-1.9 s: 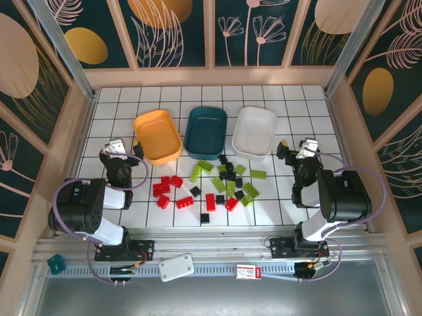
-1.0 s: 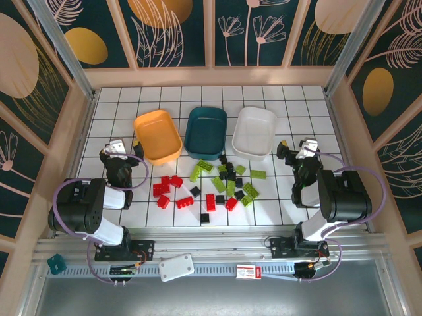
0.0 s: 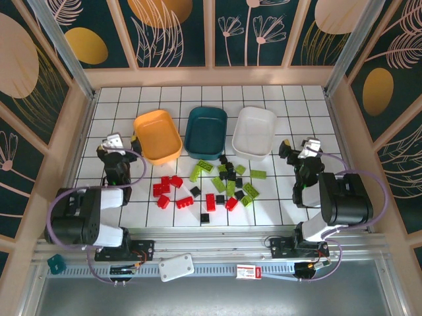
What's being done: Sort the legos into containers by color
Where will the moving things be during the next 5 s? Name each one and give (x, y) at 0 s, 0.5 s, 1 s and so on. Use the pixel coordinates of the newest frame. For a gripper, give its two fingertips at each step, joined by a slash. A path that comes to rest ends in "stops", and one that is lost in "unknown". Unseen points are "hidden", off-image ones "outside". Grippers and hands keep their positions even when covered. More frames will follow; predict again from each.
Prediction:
robot's left gripper: (107, 143)/(131, 137) (91, 139)/(106, 121) (117, 141)/(127, 128) (137, 152)/(148, 141) (140, 159)/(151, 148) (140, 161)/(152, 150) (138, 160)/(150, 149) (136, 166)/(149, 156) (152, 184)/(167, 177) (156, 201)/(171, 197) (156, 203)/(169, 201)
robot's right gripper: (288, 140)/(310, 145) (298, 119)/(317, 134) (252, 141)/(274, 145) (226, 171)/(244, 170) (223, 164)/(236, 163) (227, 166)/(233, 165) (240, 143)/(245, 143) (243, 132)/(259, 134) (241, 144)/(257, 146) (245, 152)/(261, 154) (246, 153)/(263, 155)

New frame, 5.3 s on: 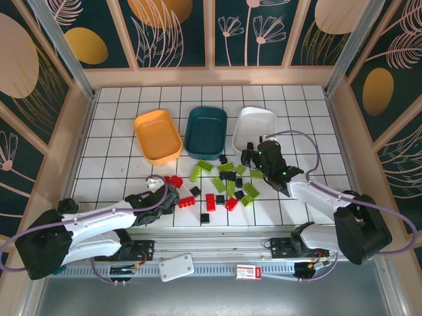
robot's left gripper: (158, 201)/(169, 200) (171, 189)/(177, 188) (194, 135)/(201, 134) (202, 126)/(209, 125) (196, 128)/(212, 125) (186, 168)/(199, 169) (191, 173)/(198, 174) (184, 152)/(187, 152) (155, 132)/(159, 130) (156, 125)/(172, 117) (167, 162)/(185, 156)
robot's right gripper: (246, 153)/(263, 155) (247, 152)/(264, 154) (257, 146)/(273, 150) (257, 151)/(273, 155) (257, 155)/(273, 159) (257, 159)/(273, 163) (257, 159)/(273, 163) (257, 159)/(273, 163) (257, 159)/(273, 163) (256, 161)/(272, 165) (233, 192)/(248, 190)

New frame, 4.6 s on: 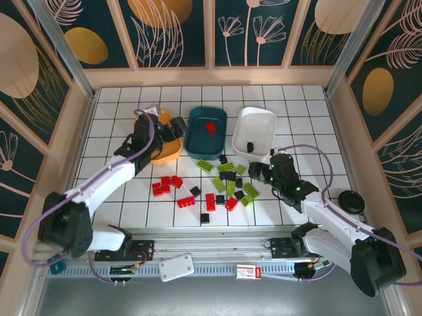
square red lego brick: (231, 203) hidden hidden hidden hidden hidden (210, 142) stops
robot's left gripper: (164, 128)/(181, 121) (166, 162)/(183, 156) (165, 164)/(182, 159) (164, 165)/(182, 159) (163, 166)/(181, 160) (159, 166)/(177, 160) (151, 174)/(170, 167) (165, 177)/(181, 175) (172, 178)/(187, 179) (170, 177)/(187, 179) (175, 178)/(188, 179)
robot's right gripper: (253, 166)/(268, 169) (229, 199)/(244, 196) (226, 204)/(239, 198) (223, 207)/(234, 201) (225, 208)/(233, 203) (214, 149)/(223, 147) (201, 128)/(215, 126) (209, 141)/(224, 139) (222, 149)/(237, 148) (225, 152)/(240, 152) (226, 151)/(242, 151)

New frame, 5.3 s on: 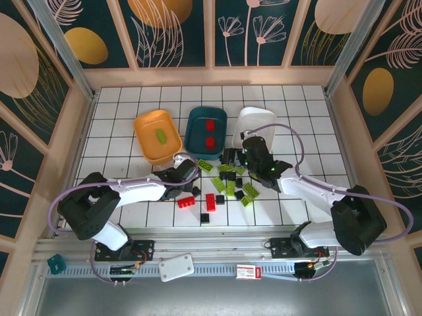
square black lego brick: (205, 218) (205, 218) (205, 218) hidden hidden hidden hidden hidden (246, 136) hidden (243, 135)
robot's left gripper: (178, 177)/(187, 178) (188, 142)/(197, 142) (195, 128)/(209, 127) (178, 136)/(199, 133) (159, 156)/(181, 152) (155, 161)/(177, 157) (152, 161)/(174, 156) (154, 166)/(175, 162) (156, 171)/(177, 167) (155, 170)/(176, 165) (153, 173)/(174, 168)
robot's right gripper: (227, 152)/(242, 152) (233, 154)/(248, 154) (237, 160)/(253, 161) (217, 187)/(232, 182) (199, 226)/(212, 216) (200, 222)/(210, 214) (204, 206)/(210, 201) (245, 137)/(252, 138) (245, 129)/(259, 132) (212, 176)/(227, 172) (207, 215)/(221, 208)

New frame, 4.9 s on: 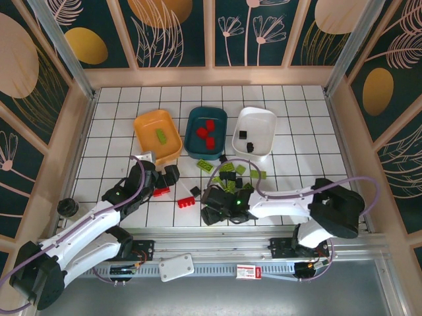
long red lego brick: (186, 202) (186, 202) (186, 202) (186, 202) hidden hidden hidden hidden hidden (197, 141) (196, 147)
robot's left gripper: (153, 173)/(174, 169) (153, 173)/(174, 168) (153, 173)/(174, 168) (154, 175)/(175, 170) (167, 178)/(186, 177) (179, 194)/(198, 198) (183, 202)/(193, 205) (192, 192)/(196, 193) (198, 138)/(202, 138) (197, 129)/(210, 127) (174, 125)/(192, 122)
robot's right gripper: (207, 215)/(221, 208) (203, 207)/(215, 202) (207, 201)/(213, 198) (208, 140)/(214, 139) (202, 136)/(217, 133) (219, 151)/(234, 149) (227, 151)/(243, 150) (229, 154)/(245, 154) (227, 170)/(242, 168) (211, 193)/(227, 186) (190, 194)/(204, 186)

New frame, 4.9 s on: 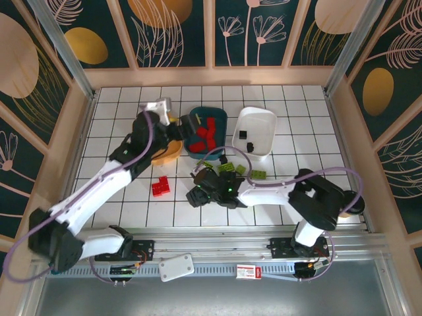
square black lego brick: hidden hidden (216, 193) (216, 193) (216, 193) hidden hidden hidden hidden (259, 142) (262, 142)
robot's left gripper: (178, 120)/(196, 117) (153, 160)/(172, 156) (152, 177)/(171, 171) (155, 178)/(172, 172) (167, 185)/(184, 181) (211, 184)/(226, 189) (212, 187)/(219, 190) (221, 178)/(227, 181) (243, 133)/(249, 134) (246, 125)/(263, 126) (218, 141)/(236, 143)
robot's right gripper: (191, 195)/(206, 186) (191, 193)/(200, 187) (205, 164)/(211, 161) (246, 133)/(254, 134) (245, 129)/(260, 132) (250, 148)/(266, 151) (254, 147)/(269, 151) (260, 151)/(275, 156) (263, 160)/(277, 165) (254, 170)/(268, 174) (243, 193)/(256, 194)

